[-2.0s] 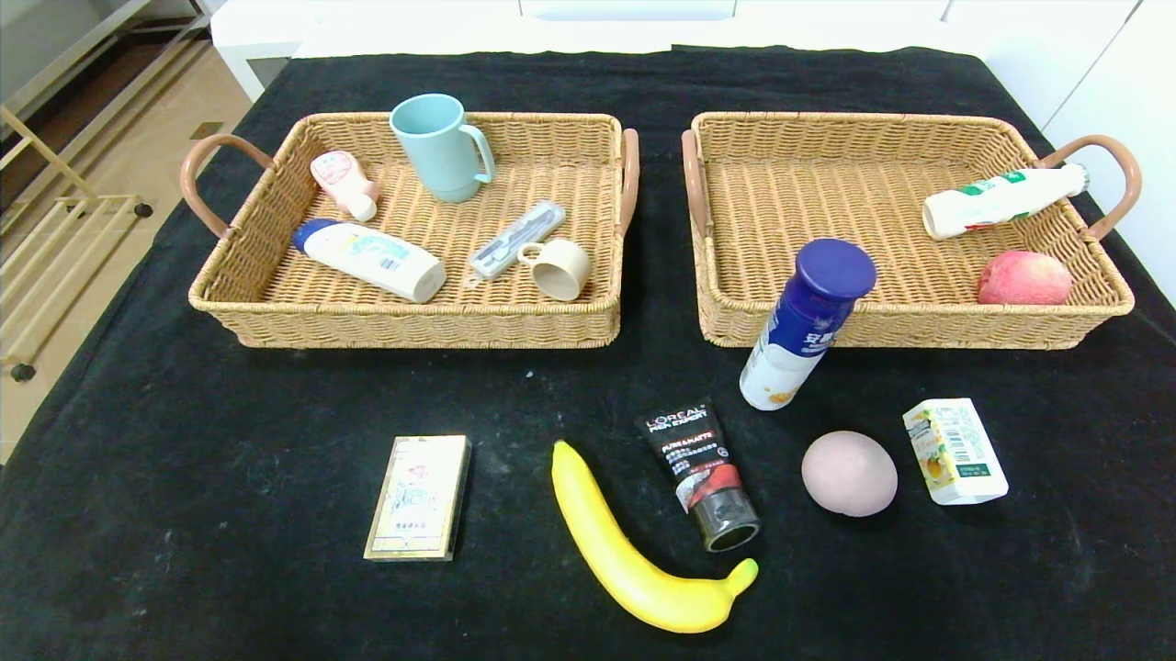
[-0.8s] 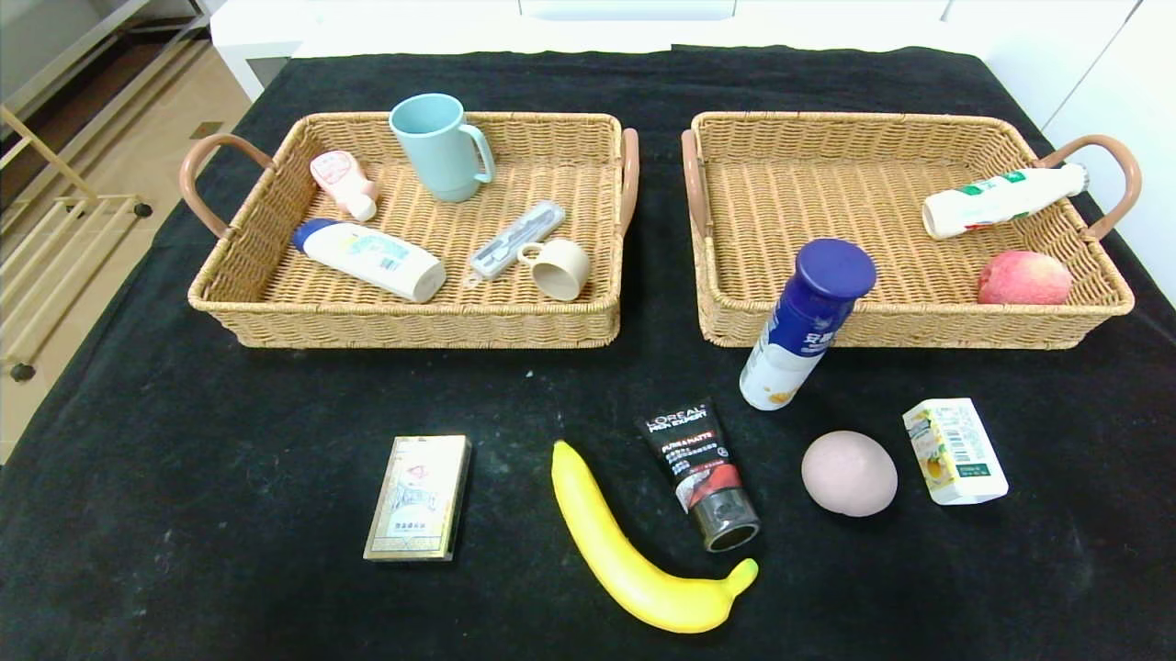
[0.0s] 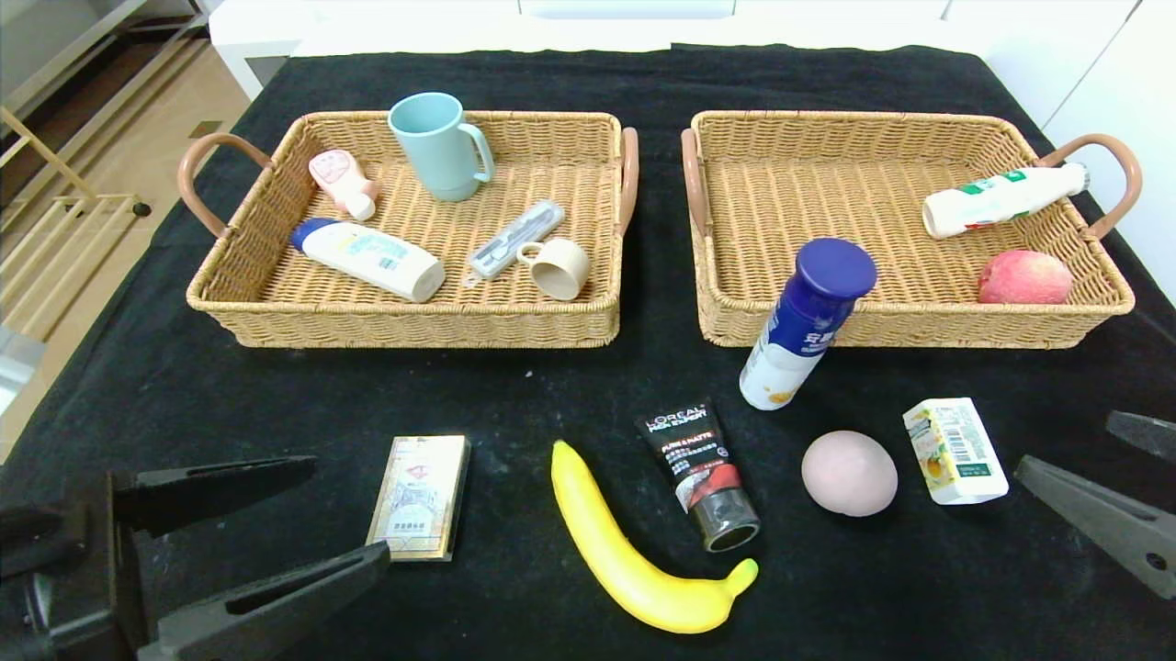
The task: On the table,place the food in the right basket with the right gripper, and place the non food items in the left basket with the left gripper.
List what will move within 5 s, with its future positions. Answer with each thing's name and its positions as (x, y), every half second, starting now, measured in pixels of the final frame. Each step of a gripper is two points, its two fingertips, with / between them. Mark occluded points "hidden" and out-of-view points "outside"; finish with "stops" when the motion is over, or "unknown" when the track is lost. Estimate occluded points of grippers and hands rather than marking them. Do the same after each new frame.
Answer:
robot's left gripper: (320, 466)/(389, 557) (351, 454)/(424, 536) (325, 422)/(400, 502) (327, 417)/(404, 494) (328, 421)/(404, 497) (330, 425)/(406, 502) (334, 430)/(409, 508) stops
robot's right gripper: (1032, 480)/(1113, 435) (1004, 473)/(1091, 432) (994, 480)/(1081, 437) (1014, 429)/(1129, 402) (1039, 411)/(1168, 405) (951, 421)/(1072, 428) (931, 440)/(1050, 445) (914, 441)/(1029, 447) (897, 439)/(1008, 447) (892, 444)/(1001, 452) (898, 447)/(983, 454)

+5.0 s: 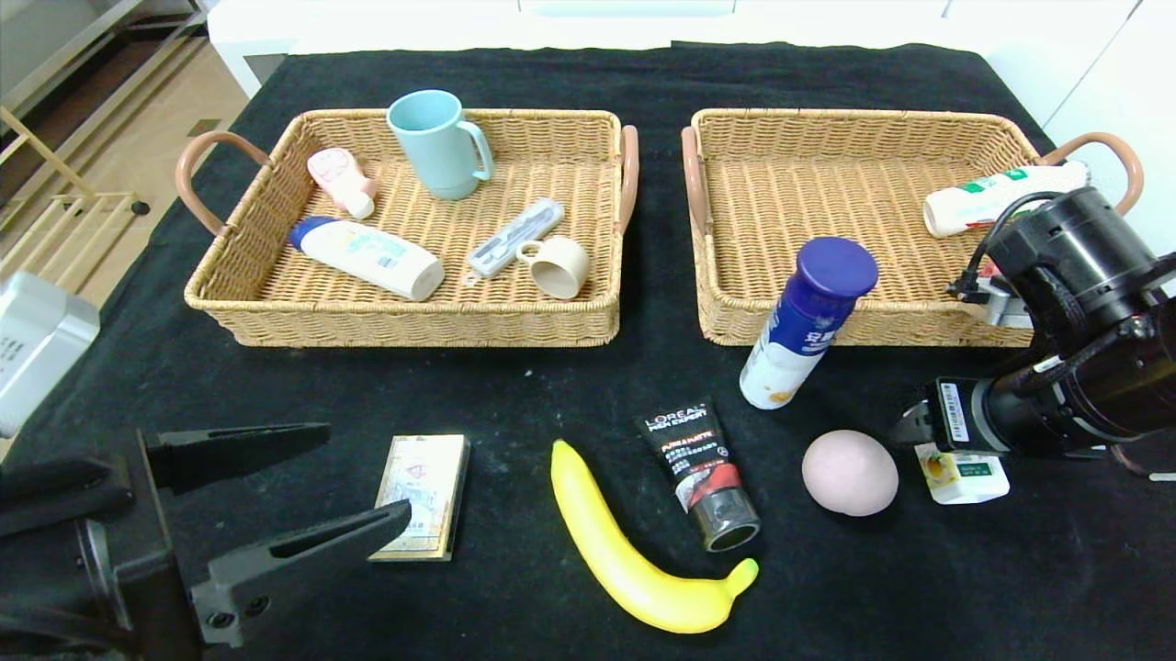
small juice carton: (955, 450) (951, 450) (953, 451) (975, 434) (987, 356) (956, 273) (928, 206) (910, 203) (891, 212) (853, 242) (853, 242)
robot's right gripper: (898, 447)/(983, 454) (915, 450)/(964, 454) (917, 453)/(965, 457) (932, 439)/(982, 443) (946, 362)/(997, 368) (922, 270)/(969, 281) (899, 205)/(941, 220) (881, 192)/(921, 208) (875, 194)/(925, 212) (858, 201)/(933, 225) (879, 224)/(971, 246)

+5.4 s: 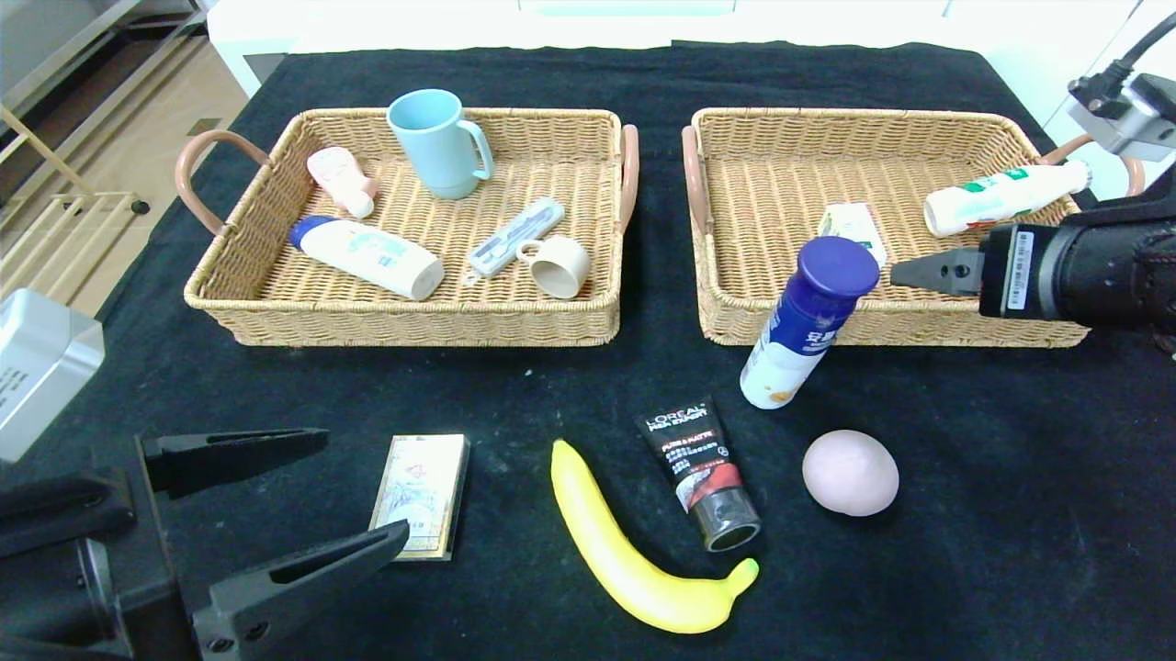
blue and white yogurt bottle: (807, 323) (807, 323) (807, 323) (807, 323) (807, 323) (807, 323) (811, 319) (812, 318) (833, 298) (864, 269) (871, 220)
robot's right gripper: (898, 276)/(999, 286) (908, 403)/(993, 383) (845, 431)/(923, 388) (777, 390)/(864, 353) (756, 339)/(849, 310) (739, 325)/(831, 300) (755, 319)/(816, 303) (764, 318)/(808, 306) (764, 323)/(808, 311) (789, 315)/(834, 301) (841, 176)/(891, 171)

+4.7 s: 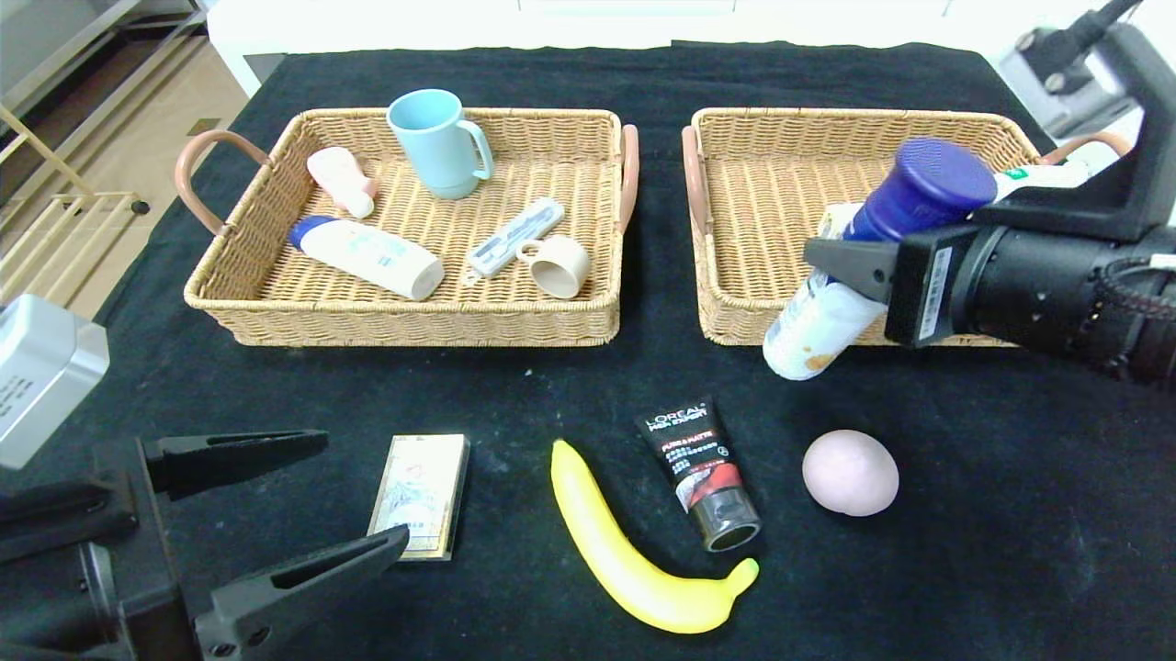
blue and white yogurt bottle: (878, 255) (865, 190) (853, 125) (832, 145) (813, 163) (802, 171) (792, 178) stops
robot's right gripper: (811, 267)/(858, 256) (842, 120)/(894, 120) (811, 115)/(859, 116) (779, 136)/(823, 136) (778, 153)/(821, 152) (766, 156)/(836, 155) (791, 193)/(876, 188) (859, 303)/(964, 281) (883, 376)/(994, 359) (879, 429)/(994, 415) (826, 449)/(936, 443)

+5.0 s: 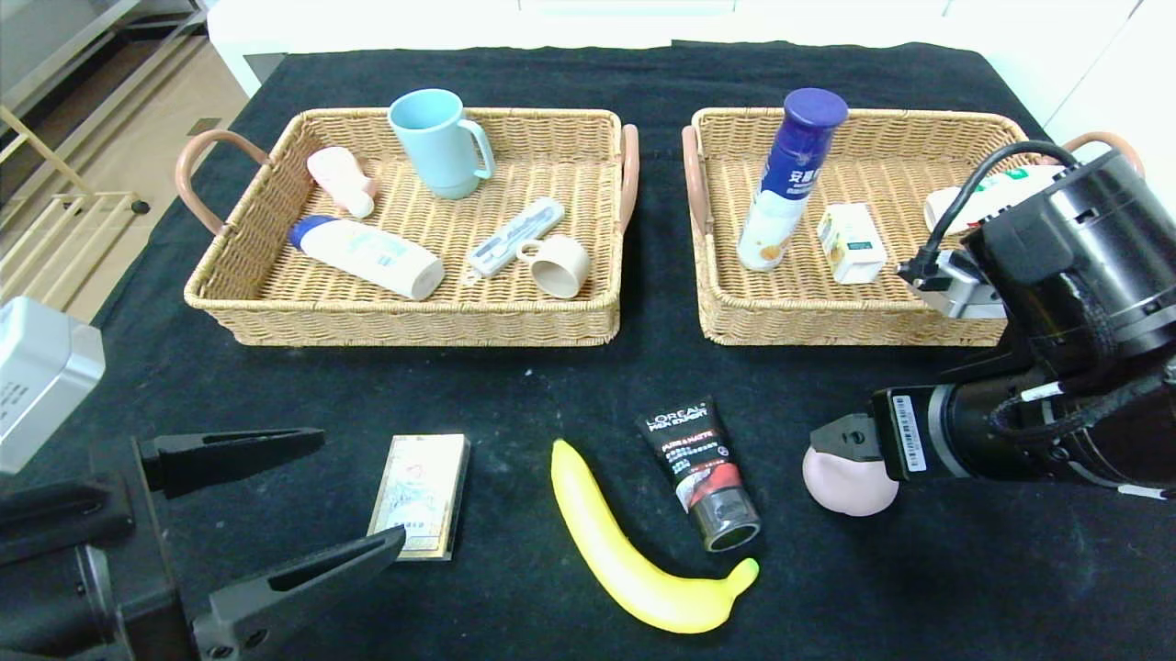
pale pink peach: (849, 472) (849, 472) (849, 472) (850, 470) (854, 466) (855, 467) (858, 468) (913, 393) (930, 309) (933, 259) (936, 241)
robot's right gripper: (826, 449)/(936, 443) (796, 460)/(904, 454) (794, 474)/(901, 466) (802, 482)/(882, 476) (833, 483)/(844, 482) (833, 488)/(844, 487) (839, 482)/(850, 481) (889, 413)/(901, 413) (909, 325)/(920, 325) (917, 264)/(928, 264) (915, 234)/(925, 234)

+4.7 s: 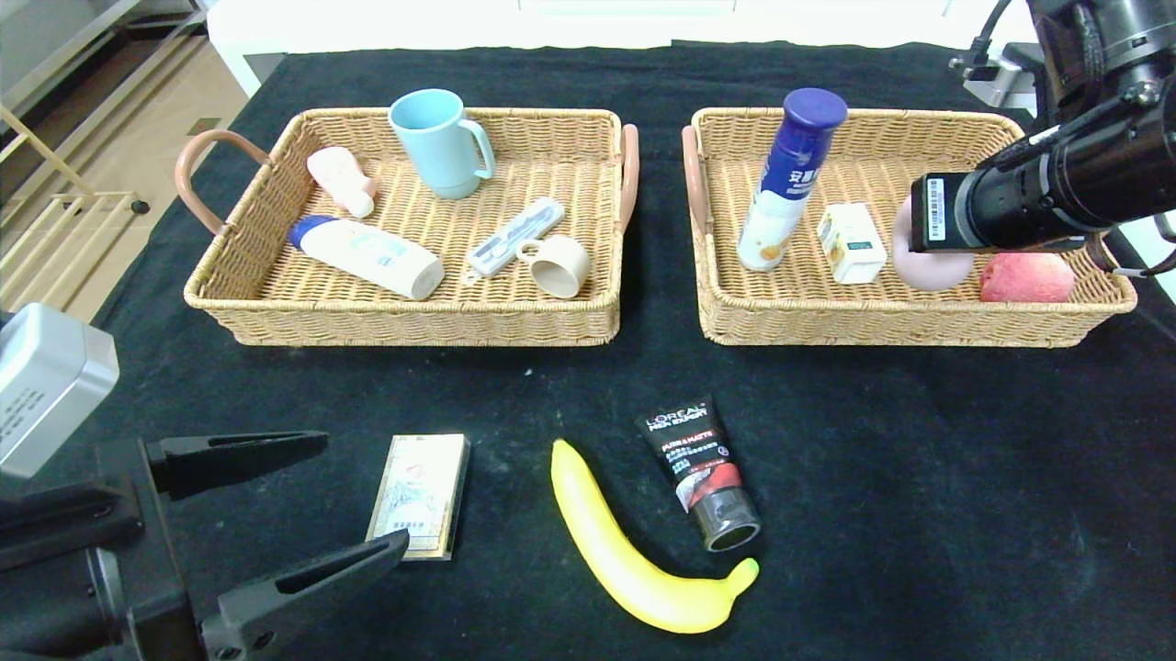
pale pink peach: (933, 244) (937, 240) (940, 239) (946, 261) (950, 283) (950, 279) (950, 277) (950, 277) hidden (950, 277) (950, 277)
robot's left gripper: (336, 442)/(411, 542) (334, 438)/(410, 539) (334, 439)/(410, 540) (335, 441)/(410, 542) (332, 440)/(407, 542) (332, 439)/(407, 542) (331, 438)/(407, 542) (324, 433)/(400, 538) (318, 425)/(395, 532) stops
robot's right gripper: (915, 251)/(926, 252) (918, 238)/(928, 239) (909, 244)/(951, 246) (895, 238)/(975, 244) (890, 257)/(986, 261) (871, 317)/(980, 309) (836, 398)/(949, 366) (741, 486)/(853, 430) (680, 492)/(795, 440) (647, 494)/(758, 447) (646, 503)/(752, 459)

